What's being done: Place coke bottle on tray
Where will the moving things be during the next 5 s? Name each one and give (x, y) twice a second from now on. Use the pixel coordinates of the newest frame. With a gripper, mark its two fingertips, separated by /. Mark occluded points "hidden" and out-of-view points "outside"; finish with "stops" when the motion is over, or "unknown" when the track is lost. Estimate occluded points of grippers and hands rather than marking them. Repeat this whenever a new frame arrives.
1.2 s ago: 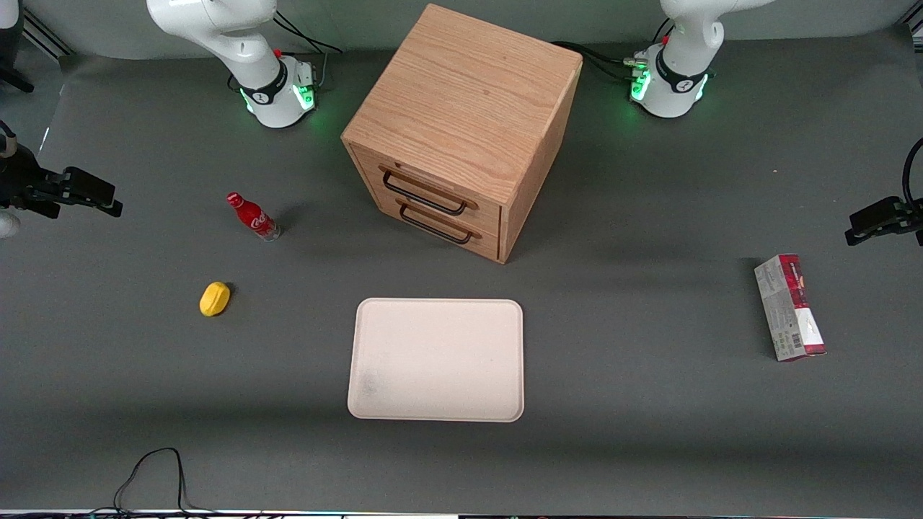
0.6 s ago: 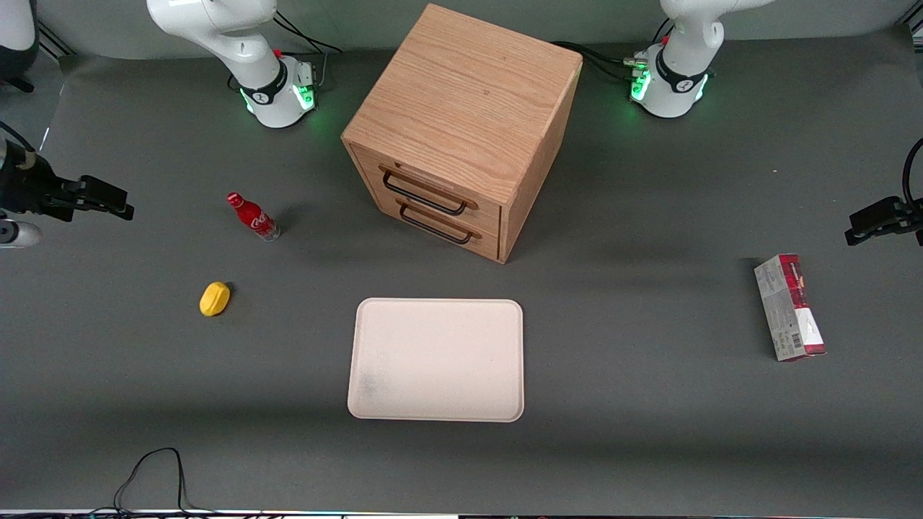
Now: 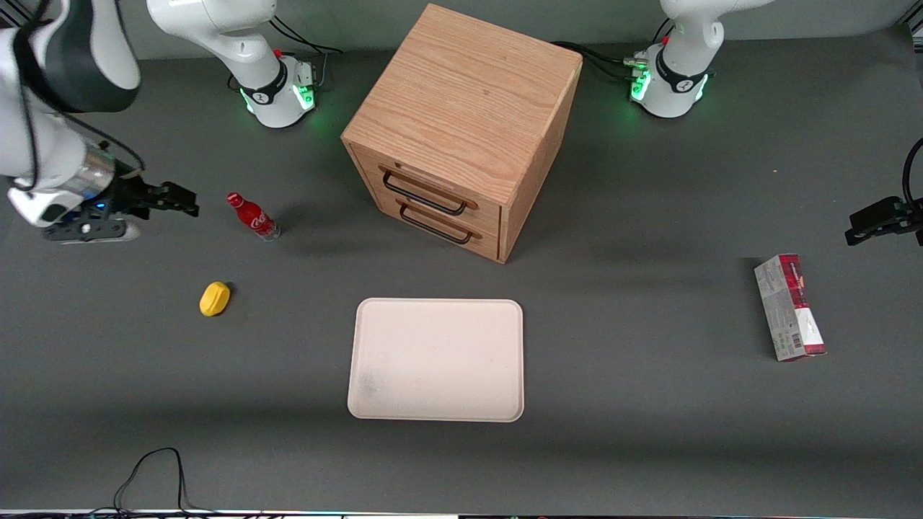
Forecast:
red coke bottle: (254, 218) (254, 218) (254, 218) (254, 218) (254, 218) (236, 234) (206, 261) (210, 286) (275, 318) (347, 373) (362, 378)
gripper: (150, 215)/(195, 212) (202, 212)/(241, 209) (219, 211)/(256, 207) (224, 207)/(260, 203) (236, 208)/(252, 207) (225, 216)/(239, 215) (172, 250)/(189, 249) (164, 269)/(184, 267) (254, 310)/(274, 309) (325, 362)/(343, 362) (343, 369)/(359, 369)

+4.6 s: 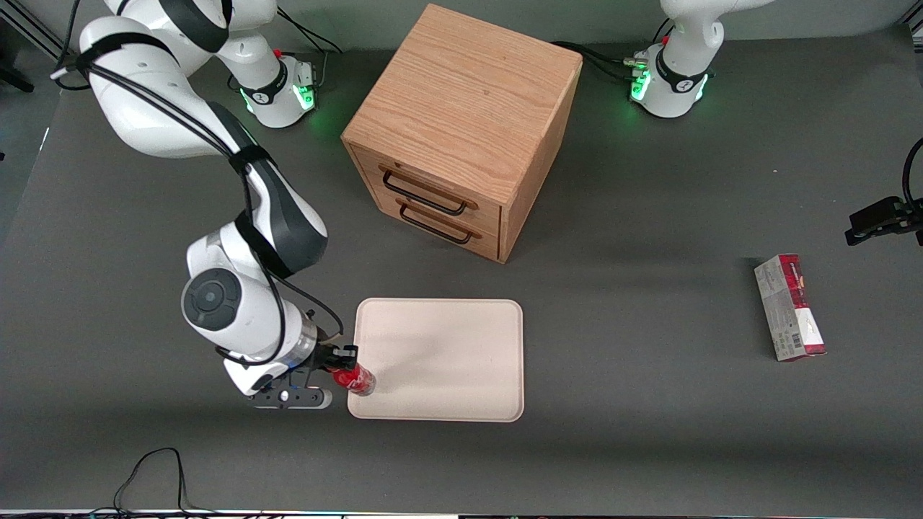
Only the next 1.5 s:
gripper: (332, 367)/(349, 367) (345, 370)/(362, 370) (332, 372)/(372, 371) (264, 358)/(312, 354)

